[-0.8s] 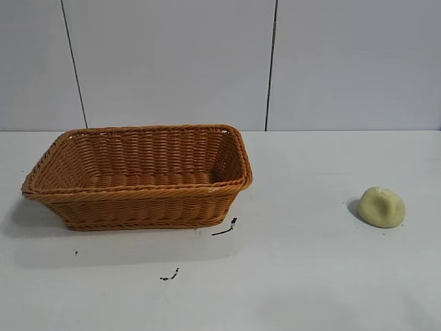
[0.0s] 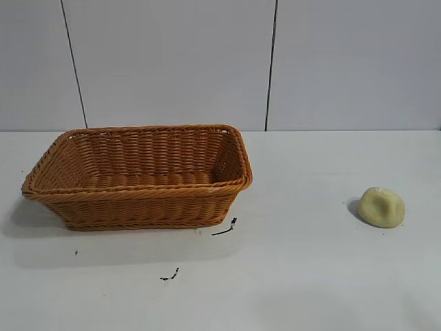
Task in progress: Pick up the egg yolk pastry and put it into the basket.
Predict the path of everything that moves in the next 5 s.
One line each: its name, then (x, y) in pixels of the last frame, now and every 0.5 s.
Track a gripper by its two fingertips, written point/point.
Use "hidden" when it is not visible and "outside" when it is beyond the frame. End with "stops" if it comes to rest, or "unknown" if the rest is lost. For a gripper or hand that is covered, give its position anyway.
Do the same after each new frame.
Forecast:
pale yellow egg yolk pastry: (381, 207) (381, 207) (381, 207) (381, 207) (381, 207) (381, 207) (381, 207) (382, 183) (385, 98) (273, 70) (174, 119)
black robot gripper: outside outside (401, 158)/(440, 155) (364, 178)/(421, 176) (344, 199)/(407, 196) (341, 206)/(403, 202) (349, 216)/(402, 211) (371, 193)/(393, 183) (373, 108)/(395, 94) (263, 79)/(283, 65) (166, 130)/(183, 116)

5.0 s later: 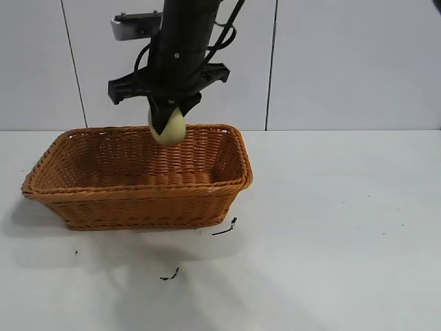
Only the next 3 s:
pale yellow egg yolk pastry: (167, 124) (163, 144) (159, 165) (157, 176) stops
black robot gripper: (158, 134)/(175, 121) (175, 122)/(207, 111) (192, 110)/(240, 101) (229, 98)/(284, 90) (290, 84)/(345, 78) (352, 71)/(405, 65) (389, 63)/(440, 58)

